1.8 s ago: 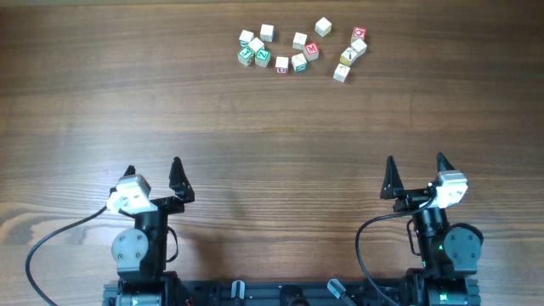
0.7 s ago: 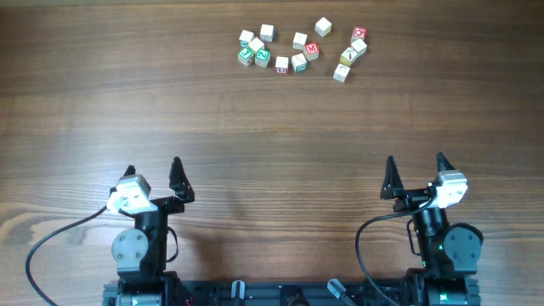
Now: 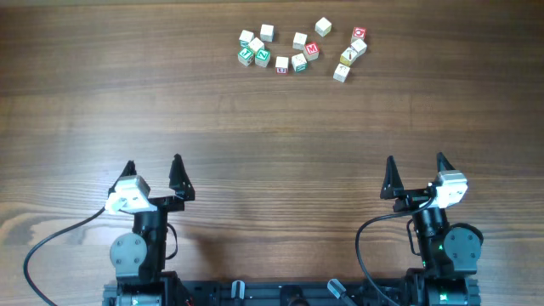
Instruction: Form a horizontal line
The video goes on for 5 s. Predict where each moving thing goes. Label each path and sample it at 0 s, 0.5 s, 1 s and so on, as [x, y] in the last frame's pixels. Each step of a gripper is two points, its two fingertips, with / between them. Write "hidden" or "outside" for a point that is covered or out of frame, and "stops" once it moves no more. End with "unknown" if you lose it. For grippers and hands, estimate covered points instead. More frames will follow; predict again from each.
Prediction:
green Z block: [263, 58] [263, 58] [263, 58] [263, 58] [263, 58] [263, 58] [263, 58] [263, 58] [261, 60] [261, 68] [262, 76]
left gripper: [130, 161]/[177, 154] [123, 142]/[178, 149] [154, 94]/[204, 97] [184, 45]/[229, 46] [211, 8]/[252, 6] [225, 12]/[264, 10] [234, 27]/[269, 25] [235, 43]/[267, 42] [237, 49]/[262, 49] [236, 51]/[257, 51] [231, 50]/[251, 50]

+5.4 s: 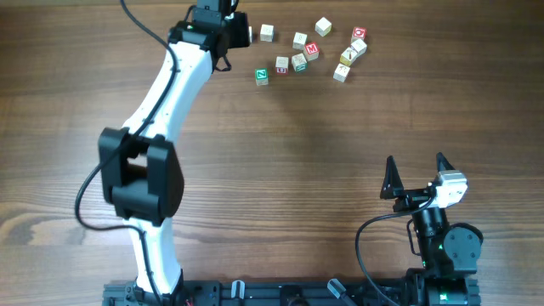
white block with yellow side: hidden [233, 119] [235, 147] [236, 176] [238, 181] [237, 181] [234, 180] [232, 177] stops
left gripper: [224, 32]/[243, 32] [223, 115]/[244, 115] [225, 144]/[246, 144] [228, 173]/[247, 174] [228, 177]/[249, 180] [227, 179]/[248, 181] [224, 179]/[247, 182] [221, 176]/[247, 180] [221, 176]/[247, 179] [222, 170]/[247, 175] [158, 146]/[181, 168]

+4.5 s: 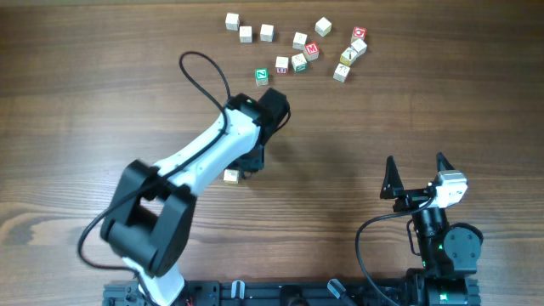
left gripper: [222, 170]/[247, 174] [153, 145]/[177, 167] [126, 149]/[152, 179] [122, 163]/[151, 196] stops
right gripper: [390, 156]/[440, 153] [390, 156]/[440, 153] [386, 157]/[427, 155] [381, 159]/[409, 157] [380, 142]/[399, 143] [363, 83]/[392, 86] [309, 45]/[349, 47] [259, 50]/[297, 52] [264, 58]/[297, 62] [272, 63]/[292, 65] [277, 59]/[295, 61]

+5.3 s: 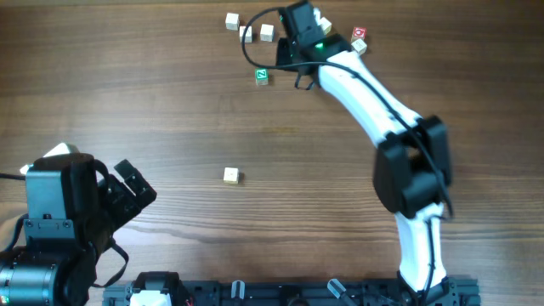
white block with red side: hidden hidden [257, 153] [250, 166] [247, 170] [247, 170] [247, 170] [248, 173] [253, 184] [259, 193] [259, 193]
right gripper: [280, 56]/[298, 58] [273, 97]/[292, 100] [247, 151]/[267, 156] [239, 164]/[260, 167] [237, 168]/[257, 171] [237, 168]/[256, 171] [236, 167]/[256, 170] [236, 167]/[257, 171] [236, 167]/[261, 173] [241, 162]/[283, 171] [247, 162]/[300, 176]

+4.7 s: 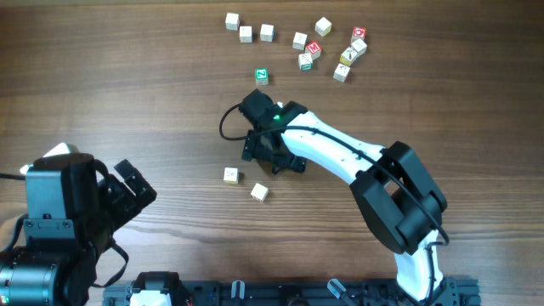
white block with red side: [259, 193] [259, 193] [259, 193] [259, 193] [259, 193] [259, 192] [260, 193] [261, 193] [257, 189] [253, 180] [251, 176]
right gripper: [246, 157]/[301, 168] [249, 166]/[298, 183] [248, 172]/[289, 187] [246, 177]/[279, 190] [245, 177]/[276, 190] [242, 176]/[276, 188] [243, 179]/[275, 189] [248, 186]/[273, 192] [247, 185]/[268, 189] [242, 177]/[263, 181] [246, 170]/[266, 175]

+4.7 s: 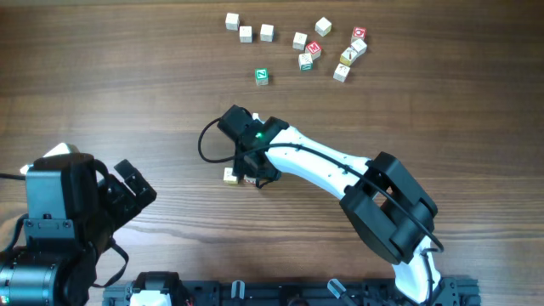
right gripper: [241, 174]/[261, 178] [249, 167]/[269, 173] [258, 159]/[278, 167] [252, 168]/[272, 177] [251, 171]/[271, 178] [247, 171]/[268, 178] [246, 172]/[267, 178] [262, 160]/[283, 167] [276, 126]/[301, 134] [289, 79]/[322, 84] [305, 27]/[347, 29]

